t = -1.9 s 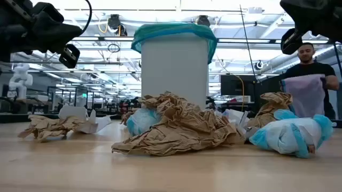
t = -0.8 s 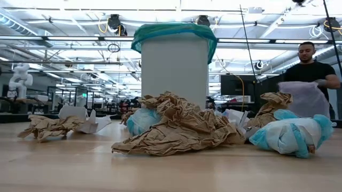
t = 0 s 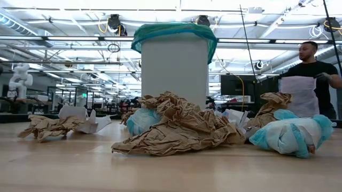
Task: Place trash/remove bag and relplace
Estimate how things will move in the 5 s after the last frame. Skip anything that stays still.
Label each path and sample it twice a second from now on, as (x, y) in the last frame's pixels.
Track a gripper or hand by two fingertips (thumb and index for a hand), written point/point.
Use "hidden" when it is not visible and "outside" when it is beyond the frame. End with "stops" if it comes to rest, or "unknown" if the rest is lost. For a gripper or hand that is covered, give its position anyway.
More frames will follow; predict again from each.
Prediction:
gloved hand on the left: (283, 77)/(281, 79) (282, 77)/(279, 79) (281, 68)/(279, 70) (286, 71)/(285, 73) (292, 77)/(292, 80) (299, 74)/(300, 76) (307, 69)/(308, 69) (314, 65)/(316, 63) (321, 66)/(323, 64) (320, 67)/(323, 67) (329, 66)/(332, 65)
robot's left gripper: outside outside outside (160, 9)/(160, 9) (171, 7)/(171, 7) outside outside outside outside outside outside
robot's right gripper: outside outside outside outside outside outside outside outside outside outside (213, 14)/(213, 14)

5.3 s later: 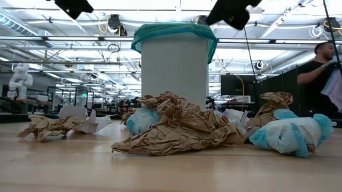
crumpled brown paper: (270, 113) (270, 113) (272, 114) (251, 93) hidden hidden hidden hidden hidden hidden hidden
robot's left gripper: (91, 11)/(91, 11) (88, 15)/(88, 15) (88, 18)/(88, 18) (89, 17)/(89, 17) (91, 19)/(91, 19) (93, 17)/(93, 17) (93, 17)/(93, 17) (90, 26)/(90, 26) (87, 39)/(87, 39) (99, 46)/(99, 46) (99, 46)/(99, 46)
robot's right gripper: (207, 25)/(207, 25) (257, 66)/(252, 74) (270, 106)/(268, 116) (244, 83)/(244, 83) outside (179, 21)/(179, 21) (172, 20)/(178, 26) outside outside (243, 100)/(246, 103) (229, 105)/(233, 108)

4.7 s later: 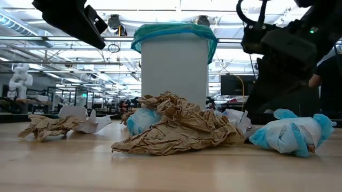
white paper wad: (237, 121) (238, 122) (248, 122) hidden hidden (190, 22) hidden hidden hidden hidden hidden
brown paper scrap: (51, 127) (51, 127) (51, 127) (51, 127) (51, 127) (51, 127) (51, 127) (51, 127) (51, 127) (55, 127) (65, 125)
robot's left gripper: (99, 46)/(99, 46) (99, 46)/(99, 46) (97, 46)/(97, 46) (97, 45)/(97, 45) (97, 46)/(97, 45) (101, 41)/(101, 41) (99, 42)/(99, 42) (72, 79)/(72, 79) (86, 103)/(74, 102) (78, 129)/(62, 133) (94, 109)/(94, 109)
robot's right gripper: (244, 111)/(247, 113) (227, 111)/(232, 114) (233, 126)/(233, 127) (199, 28)/(199, 29) outside (172, 18)/(174, 20) (165, 13)/(171, 23) outside (227, 3)/(230, 14) (255, 21)/(257, 32) (256, 11)/(258, 25)

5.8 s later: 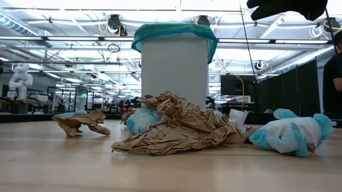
small brown paper wad: (170, 106) (170, 106) (170, 106) (170, 106) (169, 106) (155, 97) (167, 14) (182, 6) (185, 15) hidden hidden
blue and white pad ball: (145, 123) (145, 123) (145, 123) (145, 123) (145, 123) (129, 123) stops
large crumpled brown paper: (183, 116) (183, 116) (183, 116) (183, 116) (181, 116) (163, 113) stops
wrinkled brown paper sheet: (179, 135) (179, 135) (179, 135) (179, 135) (179, 135) (172, 135) stops
robot's left gripper: outside (165, 37)/(165, 37) (165, 29)/(166, 25) outside outside outside (81, 16)/(69, 6) (87, 33)/(77, 25) (90, 66)/(82, 63) (79, 82)/(69, 79) (86, 120)/(79, 123)
robot's right gripper: (249, 6)/(253, 18) (245, 7)/(250, 16) (245, 18)/(248, 27) (223, 62)/(227, 67) (186, 109)/(193, 111) (169, 93)/(170, 93) outside outside (189, 18)/(190, 19) (183, 4)/(185, 14) outside

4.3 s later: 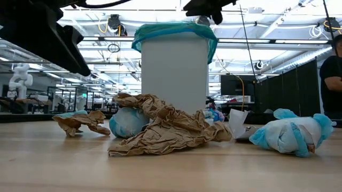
brown paper scrap: (81, 123) (82, 124) (89, 123) (105, 88) (133, 22) (152, 17) hidden hidden hidden hidden hidden
blue and white pad bundle: (292, 134) (292, 134) (292, 134) (292, 134) (292, 134) (292, 134) (298, 134) (295, 131) (252, 86) hidden hidden
robot's left gripper: (85, 75)/(75, 71) (85, 101)/(77, 102) (94, 133)/(90, 135) (107, 97)/(107, 97) outside (157, 0)/(157, 0) (160, 26)/(161, 25) outside outside (116, 19)/(108, 7) (121, 63)/(114, 55)
robot's right gripper: (184, 9)/(186, 14) outside/(183, 9) outside outside/(220, 1) (240, 17)/(239, 37) (262, 24)/(254, 50) (295, 75)/(273, 99) (308, 135)/(285, 150) (250, 87)/(249, 88) outside outside

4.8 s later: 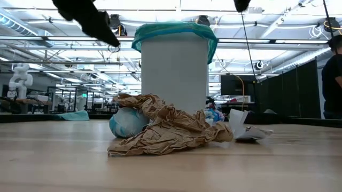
blue and white pad ball: (130, 123) (130, 123) (130, 123) (131, 120) (139, 80) (149, 20) (154, 5) (157, 18) hidden hidden hidden
large crumpled brown paper: (161, 114) (161, 114) (161, 114) (163, 111) (174, 95) (176, 98) (165, 118) (165, 118) (165, 118) (165, 118) (161, 98)
gloved hand on the right: outside outside outside outside outside outside outside outside outside (284, 86)/(283, 89) (274, 88)/(273, 91)
robot's left gripper: (117, 46)/(109, 36) (125, 82)/(118, 78) (125, 96)/(114, 89) (131, 123)/(122, 121) (135, 94)/(135, 94) (148, 4)/(148, 4) outside (156, 16)/(156, 16) (158, 21)/(159, 18) outside outside
robot's right gripper: outside outside (169, 16)/(172, 22) (167, 15)/(171, 25) outside/(179, 2) outside outside/(210, 14) (212, 14)/(207, 31) (204, 61)/(200, 74) (199, 90)/(195, 101) (178, 133)/(180, 135)

